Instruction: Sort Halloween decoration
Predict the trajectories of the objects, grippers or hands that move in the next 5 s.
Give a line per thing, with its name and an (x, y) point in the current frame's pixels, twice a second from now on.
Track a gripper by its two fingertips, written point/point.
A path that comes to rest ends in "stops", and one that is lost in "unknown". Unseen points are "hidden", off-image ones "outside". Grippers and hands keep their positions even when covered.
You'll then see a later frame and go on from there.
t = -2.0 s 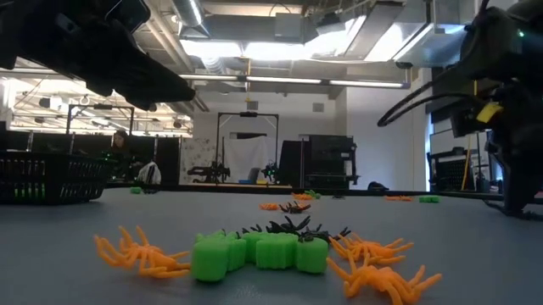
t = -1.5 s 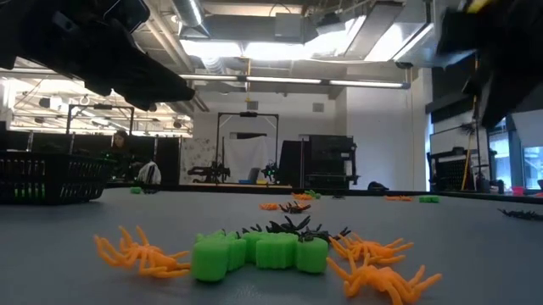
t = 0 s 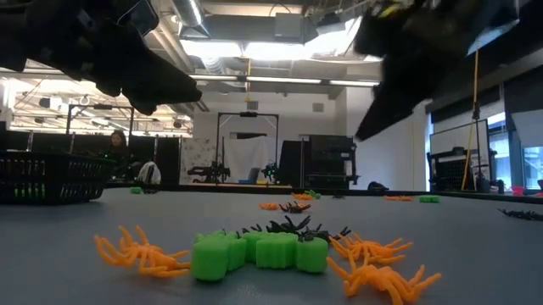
orange toy spider: (294, 206) (294, 206) (294, 206) (278, 172) (253, 122) (251, 112) (216, 95) (172, 74) hidden hidden hidden
robot's left gripper: (200, 96)/(196, 88) (197, 105)/(192, 98) (196, 108)/(191, 101) (195, 108)/(191, 101) (208, 108)/(209, 98) (243, 110)/(246, 94) (263, 125)/(268, 113) (241, 124)/(241, 124) outside outside outside
robot's right gripper: (357, 138)/(355, 143) (306, 199)/(307, 197) (303, 211)/(303, 211) (295, 171)/(295, 171) (263, 122)/(263, 122) (261, 118)/(261, 118) (263, 122)/(263, 122) (265, 124)/(266, 126) (265, 124)/(268, 126) (262, 118)/(265, 121) (293, 98)/(280, 108)

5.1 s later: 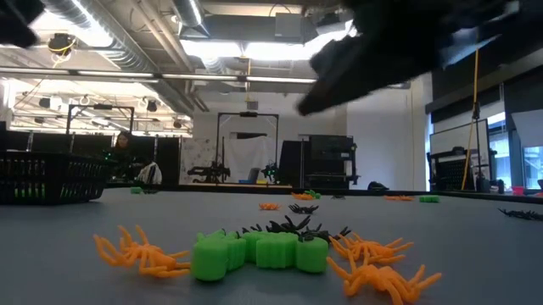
orange toy spider: (369, 250) (369, 250) (369, 250) (364, 229) (355, 194) (309, 135) (267, 101) (257, 99) (255, 101) hidden hidden
robot's left gripper: (29, 42)/outside (140, 11)/outside (173, 5)/outside (178, 13)/outside (178, 16)/outside (207, 49)/(205, 34) (228, 93)/(231, 72) (264, 106)/(272, 83) (267, 103)/(269, 99) (225, 120)/(225, 120) outside
robot's right gripper: (326, 105)/(305, 115) (435, 145)/(383, 158) (430, 253)/(377, 244) (399, 282)/(376, 273) (386, 238)/(386, 238) (309, 118)/(309, 118) (274, 104)/(274, 104) (264, 98)/(264, 98) (265, 99)/(265, 99) (264, 106)/(272, 100) (264, 108)/(275, 102)

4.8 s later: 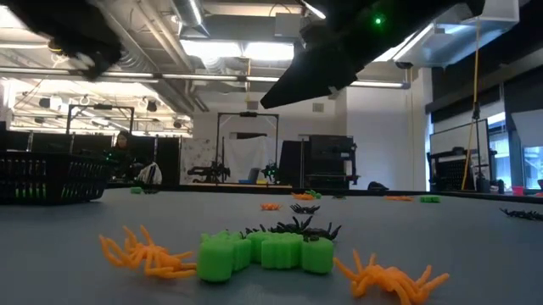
orange toy spider: (270, 207) (270, 207) (270, 207) (270, 207) (270, 207) (270, 207) (269, 205) (258, 188) (228, 150) (216, 133) hidden
robot's left gripper: (116, 47)/(116, 47) outside outside outside (187, 18)/(179, 4) (205, 51)/(202, 40) (199, 64)/(195, 55) (195, 71)/(191, 62) (201, 116)/(195, 109) (227, 140)/(225, 136) (223, 138)/(223, 137)
robot's right gripper: (262, 106)/(274, 100) (265, 109)/(276, 103) (265, 108)/(275, 103) (274, 117)/(264, 127) (322, 178)/(290, 179) (263, 190)/(272, 183) (267, 213)/(273, 208) (270, 206)/(271, 206) (229, 159)/(229, 159) (217, 144)/(217, 144) (219, 147)/(219, 147)

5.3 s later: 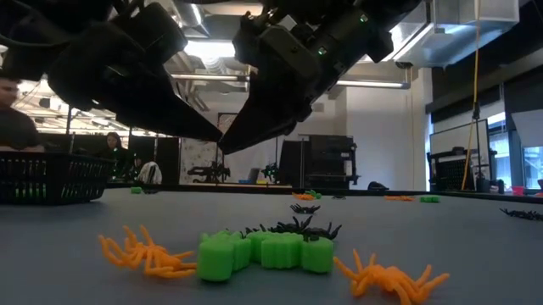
robot's left gripper: (219, 137)/(219, 137) (82, 99)/(82, 99) outside outside outside outside outside outside outside outside outside
robot's right gripper: (222, 150)/(225, 153) (251, 172)/(256, 177) (276, 157)/(276, 161) (231, 112)/(237, 124) (245, 128)/(249, 138) stops

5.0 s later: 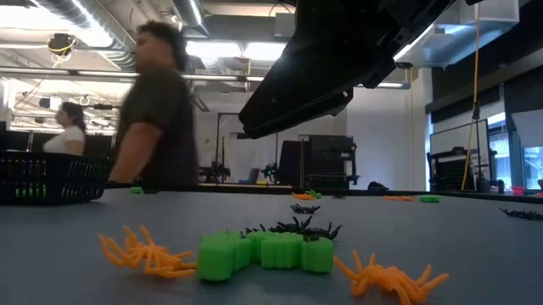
robot's right gripper: (242, 128)/(247, 136) (243, 128)/(248, 137) (242, 128)/(248, 137) (242, 128)/(248, 137) (241, 127)/(247, 136) (241, 127)/(247, 136) (241, 128)/(247, 136) (288, 52)/(279, 81) (367, 32)/(336, 69) (331, 204)/(316, 203) (304, 271)/(300, 257)

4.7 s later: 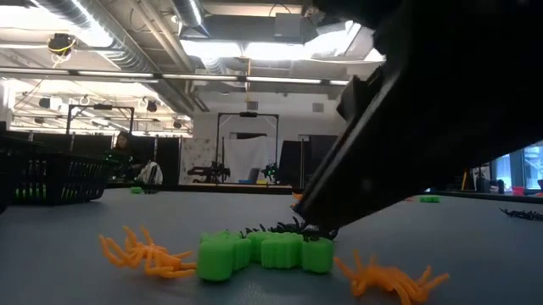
green plastic decoration: (289, 252) (281, 246) (274, 242) (245, 130) (186, 62) (154, 13) (147, 5) (149, 7) (148, 8) (134, 3) (70, 69)
black toy spider: (279, 231) (271, 231) stops
robot's left gripper: outside outside outside outside outside (142, 23)/(125, 20) (149, 10)/(133, 6) (160, 14)/(145, 12) (153, 10)/(152, 10) outside (70, 73)/(70, 73)
robot's right gripper: (308, 231)/(301, 224) (297, 261)/(296, 247) (300, 252)/(299, 250) (269, 98)/(270, 100) (200, 68)/(202, 72) (175, 29)/(177, 35) (164, 16)/(166, 23) (162, 20)/(164, 26) (165, 29)/(167, 35) (171, 36)/(180, 66) (173, 38)/(185, 75)

